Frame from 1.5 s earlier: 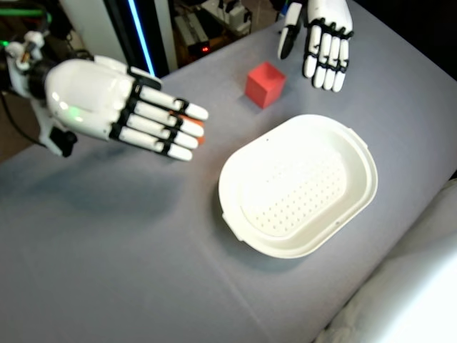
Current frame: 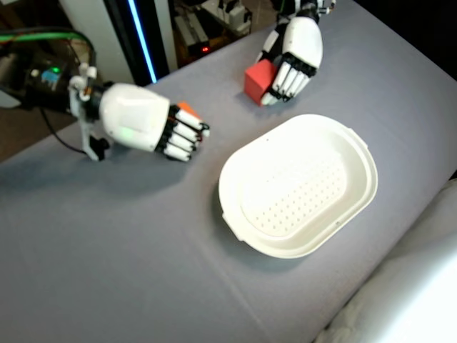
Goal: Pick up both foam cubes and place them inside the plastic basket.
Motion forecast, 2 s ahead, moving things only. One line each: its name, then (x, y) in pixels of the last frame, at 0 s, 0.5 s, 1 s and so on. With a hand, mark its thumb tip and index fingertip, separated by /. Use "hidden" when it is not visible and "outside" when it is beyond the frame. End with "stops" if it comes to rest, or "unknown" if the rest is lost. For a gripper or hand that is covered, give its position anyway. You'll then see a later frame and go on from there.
red foam cube: (262, 82) (293, 81) (320, 126) (307, 149) (305, 154)
orange foam cube: (184, 124) (216, 128) (251, 164) (264, 201) (267, 209)
left robot hand: (169, 115)/(207, 132) (197, 114)/(240, 131) (230, 152)/(281, 182) (239, 106)/(299, 143) (198, 78)/(248, 100)
right robot hand: (258, 66)/(264, 103) (286, 63)/(303, 101) (303, 118)/(336, 150) (299, 94)/(352, 129) (313, 59)/(373, 64)

